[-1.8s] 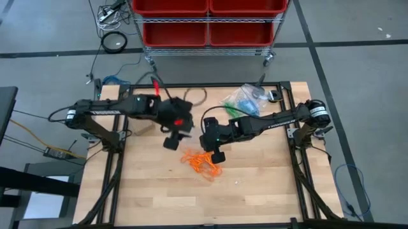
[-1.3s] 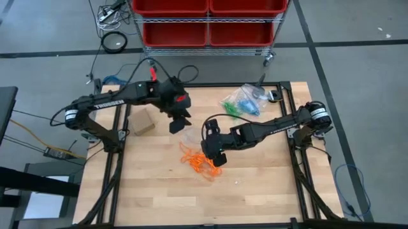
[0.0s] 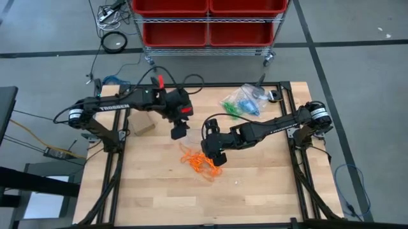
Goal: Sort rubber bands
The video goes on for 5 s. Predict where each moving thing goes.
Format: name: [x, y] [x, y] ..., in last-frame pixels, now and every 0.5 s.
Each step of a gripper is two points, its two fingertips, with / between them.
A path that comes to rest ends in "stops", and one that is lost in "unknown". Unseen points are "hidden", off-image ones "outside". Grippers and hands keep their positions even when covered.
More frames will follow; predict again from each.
small clear zip bag: [193, 138] [193, 138] [193, 138] [193, 138] [193, 137] [193, 136] [193, 135] [193, 134] [193, 130] [194, 127] [193, 123]
robot's left gripper: [188, 120]/[189, 128] [186, 124]/[187, 132] [185, 129]/[185, 132] [186, 126]/[186, 126] [187, 121]/[187, 124] [190, 121]/[190, 132] [188, 124]/[188, 134] [188, 130]/[187, 136] [187, 130]/[187, 130] [190, 122]/[190, 122] [190, 114]/[190, 114]
robot's right gripper: [202, 142]/[202, 142] [201, 140]/[201, 140] [201, 139]/[201, 139] [202, 140]/[202, 140] [202, 138]/[202, 138] [202, 138]/[202, 138] [202, 138]/[202, 138] [201, 138]/[201, 138] [200, 138]/[200, 138] [199, 137]/[199, 137] [198, 134]/[197, 132]

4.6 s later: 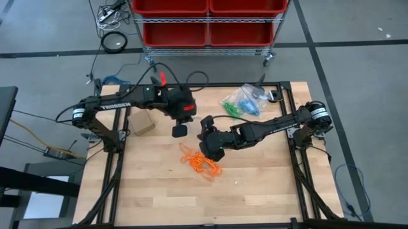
small clear zip bag: [194, 127] [193, 123] [193, 119] [189, 120] [186, 123] [189, 123] [188, 119] [186, 118] [187, 121] [188, 123] [190, 124]
orange rubber band: [191, 155] [191, 155] [191, 155] [191, 155] [191, 155] [191, 155] [191, 155] [191, 155] [191, 155] [190, 149] [189, 132]
robot's left gripper: [192, 121]/[192, 121] [188, 113]/[188, 113] [184, 108]/[184, 108] [180, 107]/[180, 107] [176, 118]/[176, 118] [179, 115]/[179, 115] [178, 112]/[178, 112] [176, 111]/[176, 111] [177, 114]/[177, 114] [177, 115]/[177, 115] [182, 119]/[182, 119]
robot's right gripper: [198, 137]/[198, 136] [197, 132]/[196, 129] [198, 128]/[198, 124] [220, 143]/[219, 138] [210, 152]/[210, 148] [196, 154]/[196, 150] [194, 151]/[195, 147] [194, 154]/[195, 150] [189, 157]/[189, 156] [190, 146]/[190, 146] [189, 126]/[189, 126]

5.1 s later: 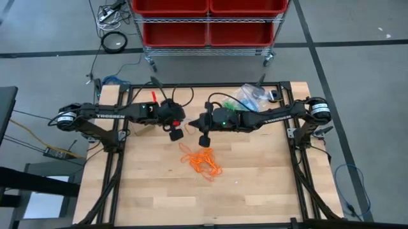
robot's left gripper: [183, 120]/[183, 121] [188, 126]/[188, 126] [188, 124]/[188, 124] [187, 124]/[187, 124] [186, 123]/[186, 123] [187, 123]/[187, 123] [187, 124]/[187, 124] [187, 124]/[187, 124] [187, 123]/[187, 124] [191, 121]/[191, 122] [199, 115]/[199, 116]
robot's right gripper: [189, 125]/[189, 125] [191, 123]/[191, 123] [194, 127]/[194, 126] [198, 133]/[199, 127] [216, 160]/[216, 154] [216, 175]/[216, 171] [217, 171]/[217, 171] [220, 165]/[220, 165] [224, 170]/[223, 167] [224, 173]/[224, 169] [220, 174]/[220, 171]

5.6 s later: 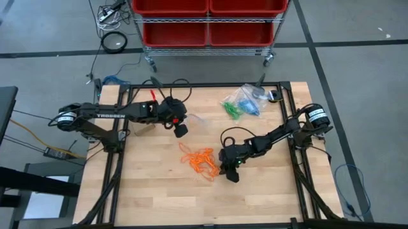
orange rubber band: [216, 170] [216, 170] [219, 163] [223, 146] [213, 137] [204, 128] [198, 122] stops
robot's right gripper: [220, 174]/[219, 170] [219, 171]/[219, 170] [220, 163]/[220, 163] [221, 144]/[221, 144] [201, 132]/[201, 132] [194, 122]/[194, 122] [197, 121]/[197, 121] [198, 124]/[199, 118] [220, 145]/[221, 140] [218, 168]/[219, 164] [215, 170]/[215, 167]

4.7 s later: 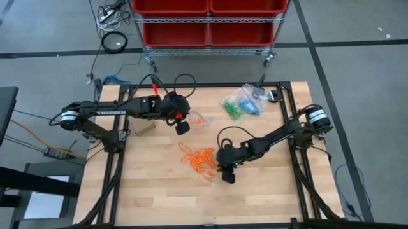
orange rubber band: [212, 164] [215, 162] [217, 159] [215, 157] [205, 137] [196, 122] [196, 119] [196, 121] [198, 124] stops
orange rubber band: [210, 162] [213, 161] [216, 160] [217, 160] [220, 159] stops
robot's right gripper: [217, 171]/[218, 167] [216, 167]/[216, 167] [218, 155]/[218, 155] [216, 153]/[216, 153] [207, 127]/[207, 127] [195, 118]/[195, 118] [197, 118]/[197, 118] [198, 120]/[198, 118] [199, 121]/[201, 115] [207, 127]/[208, 121] [223, 156]/[223, 150]

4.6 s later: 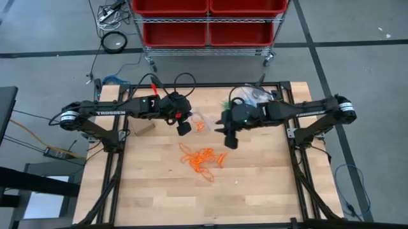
orange rubber band: [222, 159] [222, 159] [220, 159] [217, 154] [211, 147] [205, 138] [198, 130] [198, 125] stops
robot's right gripper: [214, 130]/[215, 124] [222, 158]/[222, 153] [221, 161]/[222, 157] [215, 152]/[215, 152] [214, 138]/[214, 138] [207, 129]/[207, 129] [192, 127]/[192, 127] [199, 122]/[199, 121] [201, 121]/[202, 117] [212, 145]/[213, 140] [219, 157]/[220, 153]

